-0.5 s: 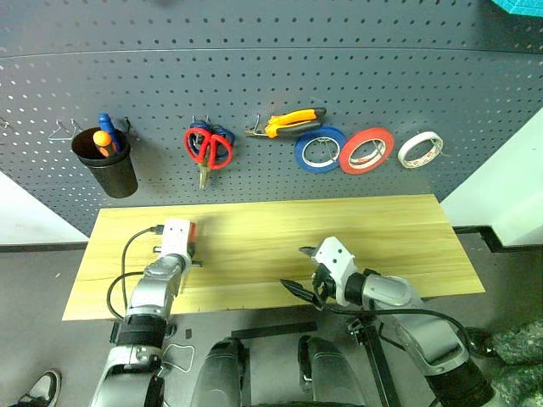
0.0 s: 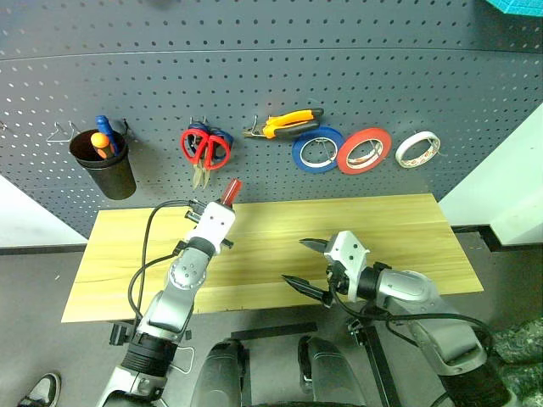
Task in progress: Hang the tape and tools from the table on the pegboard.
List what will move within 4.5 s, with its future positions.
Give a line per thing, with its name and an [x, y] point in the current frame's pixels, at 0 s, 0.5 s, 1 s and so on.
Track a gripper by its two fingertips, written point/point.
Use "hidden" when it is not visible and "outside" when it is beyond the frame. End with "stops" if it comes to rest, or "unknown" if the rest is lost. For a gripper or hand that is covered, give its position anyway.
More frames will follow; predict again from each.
red-handled screwdriver: [228, 198] [182, 140] [135, 83] [98, 64] [72, 79] [60, 69] [68, 55] [72, 62] [69, 71] [67, 74]
left gripper: [220, 199]/[232, 203] [171, 142]/[188, 146] [123, 86]/[145, 88] [85, 68]/[110, 70] [59, 83]/[83, 84] [48, 74]/[72, 73] [57, 61]/[81, 59] [62, 68]/[85, 66] [59, 78]/[82, 76] [57, 81]/[81, 79]
right gripper: [282, 276]/[299, 241] [280, 263]/[297, 224] [278, 250]/[294, 207] [278, 254]/[294, 209] [284, 268]/[298, 222] [295, 276]/[308, 230] [309, 288]/[323, 240] [318, 296]/[332, 248] [320, 277]/[337, 228] [318, 240]/[339, 186]

